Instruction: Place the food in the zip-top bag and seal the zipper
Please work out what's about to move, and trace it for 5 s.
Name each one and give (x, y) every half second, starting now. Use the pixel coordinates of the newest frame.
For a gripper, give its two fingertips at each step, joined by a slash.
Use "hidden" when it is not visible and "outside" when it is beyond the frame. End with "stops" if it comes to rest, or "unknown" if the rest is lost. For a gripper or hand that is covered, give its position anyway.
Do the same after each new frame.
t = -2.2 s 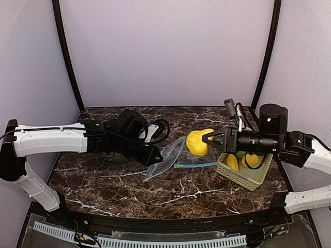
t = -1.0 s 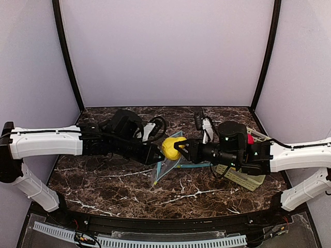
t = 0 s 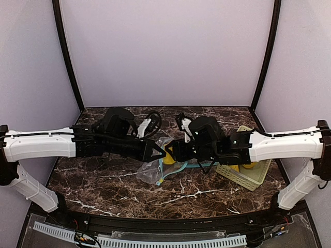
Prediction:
clear zip-top bag with blue zipper: (159, 163) (164, 161) (164, 160) (162, 161) (160, 162) (152, 150) (144, 140) (140, 143) (138, 145) stops
yellow pear-shaped fruit: (170, 154) (161, 165) (160, 165) (162, 167) (163, 169) (152, 158) (143, 148) (138, 150) (135, 151) stops
left gripper: (166, 153)/(165, 156) (160, 153)/(159, 155) (160, 153)/(159, 156) (154, 154)/(153, 157) (149, 155)/(148, 158) (142, 144)/(141, 146) (135, 135)/(134, 137) (132, 138)/(131, 140) (130, 140)/(129, 142) stops
right gripper: (165, 148)/(170, 145) (166, 148)/(172, 144) (176, 151)/(180, 147) (175, 153)/(177, 150) (173, 155)/(175, 153) (182, 149)/(186, 147) (194, 144)/(199, 142) (218, 152)/(222, 148) (232, 159)/(236, 153) (230, 164)/(235, 158) (230, 167)/(237, 161)

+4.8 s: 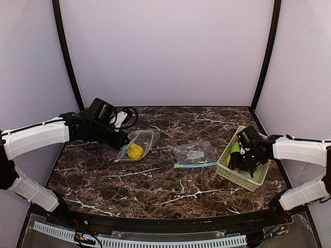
clear zip-top bag with blue zipper: (138, 146) (138, 146) (138, 146) (138, 146) (139, 147) (144, 149) (146, 151) (148, 156) (149, 159) (150, 161) (150, 163)
yellow pear-shaped fruit: (135, 151) (135, 151) (135, 151) (135, 151) (136, 151) (139, 155) (142, 156) (144, 160) (143, 163) (140, 167) (138, 170)
yellow corn cob: (232, 164) (235, 165) (235, 165) (236, 162) (237, 155) (222, 143) (174, 157) (159, 164) (159, 161) (160, 157) (155, 160)
left gripper: (130, 140)/(129, 142) (130, 140)/(129, 142) (130, 140)/(129, 142) (130, 140)/(129, 142) (132, 141)/(131, 143) (137, 143)/(136, 145) (140, 145)/(139, 147) (144, 150)/(143, 152) (147, 153)/(146, 155) (149, 157)/(148, 159) (150, 158)/(149, 160)
right gripper: (230, 167)/(236, 160) (232, 167)/(238, 162) (232, 167)/(238, 162) (232, 164)/(238, 159) (233, 155)/(238, 151) (218, 143)/(222, 140) (170, 158)/(175, 154) (154, 163)/(160, 158) (154, 160)/(160, 156) (155, 155)/(161, 151) (155, 153)/(161, 149)

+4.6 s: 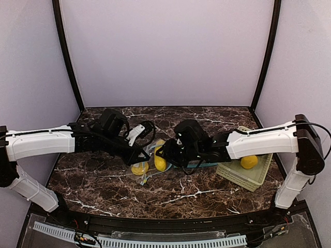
clear zip-top bag with blue zipper: (151, 162) (150, 164) (149, 164) (147, 160) (145, 155) stops
yellow pear-shaped fruit: (140, 167) (138, 172) (136, 174) (134, 171) (132, 166) stops
yellow corn cob: (160, 156) (153, 162) (148, 166) (146, 164) (145, 160) stops
left gripper: (149, 158)/(148, 160) (150, 158)/(149, 160) (148, 156)/(147, 158) (143, 151)/(142, 153) (138, 146)/(137, 148) stops
right gripper: (156, 153)/(161, 150) (155, 153)/(161, 149) (154, 152)/(159, 147) (165, 147)/(171, 144) (201, 145)/(205, 141) (227, 150)/(231, 140) (235, 150)/(241, 143) (234, 148)/(245, 147) (235, 148)/(247, 148) (236, 149)/(248, 149) (238, 146)/(248, 146)

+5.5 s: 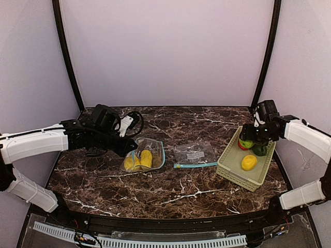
clear zip-top bag with blue zipper: (144, 155) (145, 156) (145, 157) (145, 157) (144, 158) (143, 160) (143, 164) (144, 164) (144, 163) (142, 160) (142, 159)
yellow corn cob: (146, 160) (147, 161) (148, 162) (147, 162) (145, 161) (143, 160) (145, 162) (146, 162) (147, 163) (146, 165) (147, 167)
green apple: (247, 141) (233, 140) (194, 154) (157, 156) (152, 154) (151, 154) (149, 164) (148, 168) (148, 166) (146, 161) (148, 157)
left gripper: (138, 146)/(137, 148) (139, 146)/(138, 148) (139, 147)/(138, 149) (140, 147)/(139, 149) (141, 147)/(140, 149) (141, 147)/(140, 149) (141, 147)/(140, 149) (141, 147)/(140, 149) (140, 148)/(139, 150) (138, 148)/(134, 153) (133, 155)/(128, 161)
right gripper: (242, 139)/(249, 137) (227, 138)/(232, 135) (187, 156)/(193, 149) (150, 160)/(156, 152) (145, 159)/(150, 150) (145, 161)/(147, 149) (151, 164)/(148, 150) (154, 166)/(153, 156) (155, 165)/(157, 160) (157, 159)/(159, 157) (158, 156)/(160, 155)

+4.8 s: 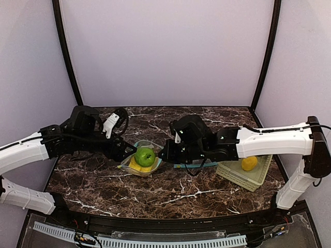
clear zip-top bag with blue zipper: (141, 159) (144, 160) (145, 160) (146, 160) (148, 161) (152, 161) (156, 165) (156, 164) (152, 164) stops
yellow pear-shaped fruit: (136, 163) (136, 164) (137, 165) (137, 166) (137, 168) (139, 172) (141, 174) (140, 170) (135, 171) stops
yellow corn cob: (146, 166) (148, 167) (148, 168) (149, 169) (152, 172) (155, 173) (157, 175) (155, 174) (151, 175) stops
green apple: (145, 157) (154, 157) (154, 158) (155, 158) (157, 158) (161, 159) (165, 162) (165, 163) (161, 164) stops
left gripper: (137, 149)/(131, 154) (124, 169)/(121, 174) (125, 165)/(124, 169) (126, 165)/(125, 167) (129, 163)/(128, 166) (135, 161)/(134, 164) (135, 166)/(134, 169) (134, 162)/(133, 164) (130, 159)/(129, 161) stops
right gripper: (158, 156)/(160, 154) (159, 158)/(160, 156) (159, 158)/(161, 157) (160, 158)/(162, 156) (163, 155)/(165, 154) (169, 152)/(171, 149) (177, 153)/(180, 148) (204, 145)/(209, 139) (234, 149)/(237, 138) (239, 145)/(245, 140) (241, 140)/(250, 141)

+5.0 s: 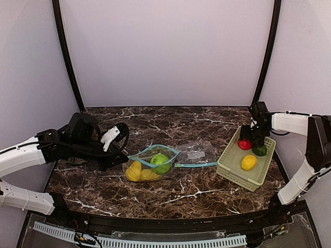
clear zip-top bag with blue zipper: (151, 164) (151, 164) (151, 164) (151, 164) (151, 164) (151, 164) (151, 164) (151, 164) (150, 165) (151, 167) (157, 171)
yellow pear-shaped fruit: (134, 172) (134, 172) (134, 172) (135, 173) (135, 173) (135, 173) (135, 173) (135, 173) (135, 174) (136, 175) (145, 182)
yellow corn cob: (149, 175) (149, 175) (149, 175) (150, 176) (150, 176) (150, 176) (150, 176) (150, 176) (150, 177) (152, 177) (164, 182)
green apple: (160, 164) (160, 164) (160, 163) (160, 163) (160, 163) (160, 163) (160, 163) (161, 164) (162, 165) (164, 165) (171, 168)
red apple: (245, 144) (246, 144) (246, 140) (242, 126) (209, 133) (168, 147) (157, 148) (154, 154) (149, 160) (143, 165) (150, 167)
right gripper: (241, 140)/(251, 142) (240, 141)/(252, 143) (242, 138)/(252, 140) (238, 126)/(245, 124) (207, 134)/(213, 130) (167, 150)/(173, 144) (155, 152)/(161, 145) (152, 157)/(158, 150) (147, 162)/(152, 154) (142, 164)/(147, 157) (150, 158)/(162, 163)

